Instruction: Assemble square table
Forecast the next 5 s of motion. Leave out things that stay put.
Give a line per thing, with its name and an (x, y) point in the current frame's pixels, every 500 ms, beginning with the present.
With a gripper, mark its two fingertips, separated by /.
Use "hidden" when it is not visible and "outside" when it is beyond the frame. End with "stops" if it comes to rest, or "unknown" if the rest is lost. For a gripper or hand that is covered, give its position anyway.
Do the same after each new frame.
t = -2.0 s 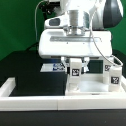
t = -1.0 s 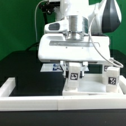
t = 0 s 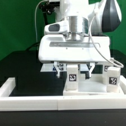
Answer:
white table leg: (73, 78) (73, 78) (73, 78) (72, 78) (72, 78) (70, 78) (70, 79) (79, 79) (81, 79) stops
white table leg: (113, 80) (113, 80) (113, 80) (113, 80) (113, 80) (112, 80) (112, 80) (114, 75) (112, 74) stops
white table leg: (108, 71) (108, 71) (108, 71) (108, 71) (108, 71) (107, 71) (106, 71) (94, 68) (90, 67) stops
white table leg: (74, 70) (74, 70) (74, 70) (74, 70) (74, 70) (74, 70) (72, 70) (65, 71) (63, 72) stops
white square tabletop: (93, 87) (93, 87) (93, 87) (93, 87) (93, 87) (91, 87) (91, 86) (89, 84) (87, 83) stops
gripper: (62, 78)/(85, 79) (64, 73)/(88, 74) (64, 67)/(88, 66) (60, 71)/(84, 69) (56, 72)/(80, 70) (63, 72)/(74, 71) (64, 72)/(75, 71) (71, 72)/(80, 73) (74, 71)/(84, 73) (72, 71)/(94, 73) (70, 74)/(95, 73)

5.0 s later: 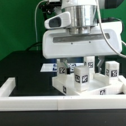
gripper: (70, 74)/(95, 73) (70, 76)/(92, 74) (76, 75)/(86, 74) (74, 75)/(85, 75) (76, 75)/(85, 77) (78, 75)/(83, 77) (74, 73)/(91, 76) (70, 74)/(94, 75) (70, 75)/(94, 73) (76, 74)/(87, 74) (76, 75)/(87, 75)

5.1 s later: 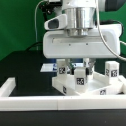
white table leg: (89, 67) (88, 67) (88, 67) (88, 67) (88, 67) (88, 67) (88, 67) (88, 67) (88, 67) (88, 67) (92, 67)
gripper: (76, 75)/(86, 75) (75, 74)/(83, 76) (80, 73)/(84, 75) (79, 72)/(88, 77) (78, 72)/(97, 74) (74, 73)/(97, 73) (71, 74)/(94, 73) (76, 74)/(87, 73) (77, 73)/(87, 74) (79, 73)/(87, 74) (80, 73)/(85, 75)

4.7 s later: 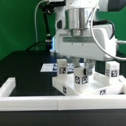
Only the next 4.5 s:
white table leg: (81, 81) (80, 80) (79, 80) (79, 80) (79, 80) (79, 80) (79, 80) (77, 81) (76, 80) (75, 80)
white table leg: (112, 74) (114, 75) (114, 76) (114, 76) (114, 76) (114, 76) (116, 77) (118, 80) (117, 80) (117, 80)
white table leg: (89, 67) (94, 68) (96, 68) (96, 68) (96, 68) (96, 68) (101, 69) (110, 71) stops
white table leg: (62, 72) (65, 72) (66, 71) (66, 71) (66, 71) (66, 71) (70, 71) (76, 71) stops
white square tabletop: (87, 83) (89, 84) (90, 84) (90, 84) (90, 84) (90, 84) (92, 85) (97, 87) (96, 87) (95, 86)
gripper: (79, 73)/(86, 75) (80, 73)/(84, 75) (76, 72)/(88, 77) (73, 73)/(94, 75) (69, 74)/(92, 74) (67, 74)/(90, 73) (73, 74)/(84, 74) (72, 74)/(83, 75) (71, 73)/(81, 75) (67, 72)/(84, 76)

